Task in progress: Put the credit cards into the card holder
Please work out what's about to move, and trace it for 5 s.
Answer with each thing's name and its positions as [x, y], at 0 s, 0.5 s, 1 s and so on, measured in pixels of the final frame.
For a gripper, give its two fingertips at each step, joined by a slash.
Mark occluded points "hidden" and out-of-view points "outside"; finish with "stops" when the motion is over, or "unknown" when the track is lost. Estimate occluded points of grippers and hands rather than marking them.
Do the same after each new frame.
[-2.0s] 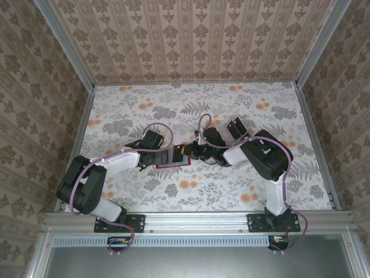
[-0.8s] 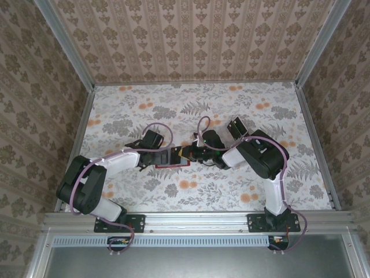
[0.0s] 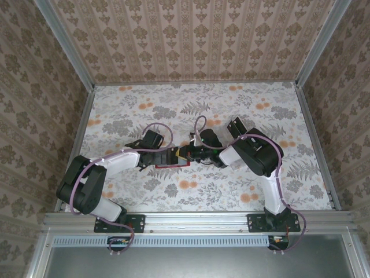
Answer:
black credit card: [173, 156] [172, 156] [171, 156] [171, 156] [171, 156] [170, 156] [167, 156] stops
robot's left gripper: [143, 157]/[162, 157] [134, 158]/[154, 156] [133, 161]/[153, 159] stops

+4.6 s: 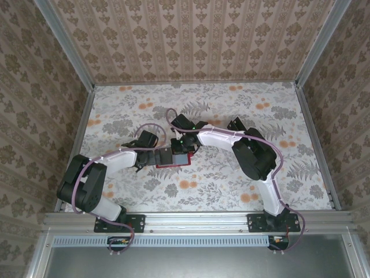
red card holder: [173, 156] [172, 156] [172, 156] [172, 156] [171, 156] [172, 158] [174, 158] [178, 158] [181, 157] [180, 157] [178, 156]
robot's left gripper: [136, 161]/[155, 159] [136, 161]/[155, 159] [134, 158]/[153, 155] [143, 152]/[160, 147] [151, 154]/[167, 148] [153, 153]/[168, 147] [163, 149]/[178, 143] [176, 147]/[191, 141] [180, 150]/[194, 144] [179, 150]/[193, 144] [172, 146]/[186, 139]
robot's right gripper: [174, 153]/[174, 152] [172, 155]/[172, 155] [171, 155]/[175, 154] [181, 151]/[191, 149] [191, 153]/[194, 153] [191, 153]/[192, 153] [191, 153]/[191, 153] [193, 154]/[199, 154] [201, 156]/[203, 156] [188, 162]/[188, 162] [185, 162]/[186, 162]

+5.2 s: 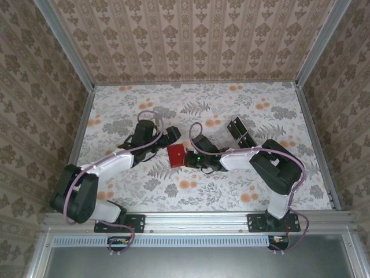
robot's left gripper: [165, 142]/[179, 133] [156, 159]/[174, 155] [157, 163]/[175, 160] stops
robot's right gripper: [185, 162]/[185, 162] [184, 162]/[185, 162] [184, 162]/[185, 162] [185, 160]/[187, 160] [183, 143]/[190, 143] [183, 146]/[189, 145] [185, 150]/[190, 149] stops

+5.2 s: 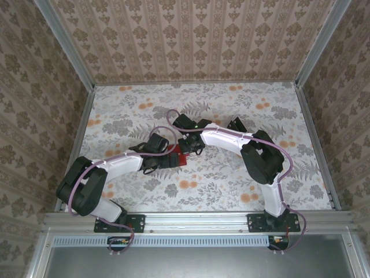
robot's left gripper: [155, 163]/[174, 162] [155, 163]/[174, 162] [155, 163]/[174, 161] [143, 159]/[162, 155] [146, 152]/[163, 147] [149, 151]/[166, 147] stops
robot's right gripper: [188, 149]/[188, 149] [184, 147]/[184, 147] [180, 149]/[180, 149] [181, 152]/[182, 152] [181, 152]/[182, 152] [181, 152]/[182, 152] [181, 151]/[182, 151] [180, 152]/[180, 152] [179, 153]/[179, 153] stops

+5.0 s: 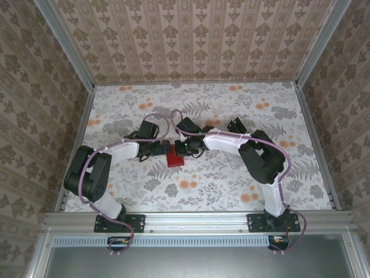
robot's left gripper: [148, 151]/[166, 149] [148, 151]/[166, 149] [148, 151]/[166, 149] [147, 151]/[166, 148] [138, 118]/[156, 114] [104, 126]/[126, 123] [105, 138]/[126, 136] [104, 135]/[125, 132] [101, 128]/[123, 126] [107, 134]/[127, 132] [112, 131]/[132, 131]
robot's right gripper: [177, 153]/[177, 153] [176, 154]/[177, 154] [176, 156]/[176, 156] [173, 155]/[178, 154] [165, 131]/[183, 130] [240, 106]/[261, 112] [258, 125]/[278, 131] [259, 127]/[280, 132] [263, 126]/[284, 132] [255, 127]/[275, 130] [248, 129]/[268, 130]

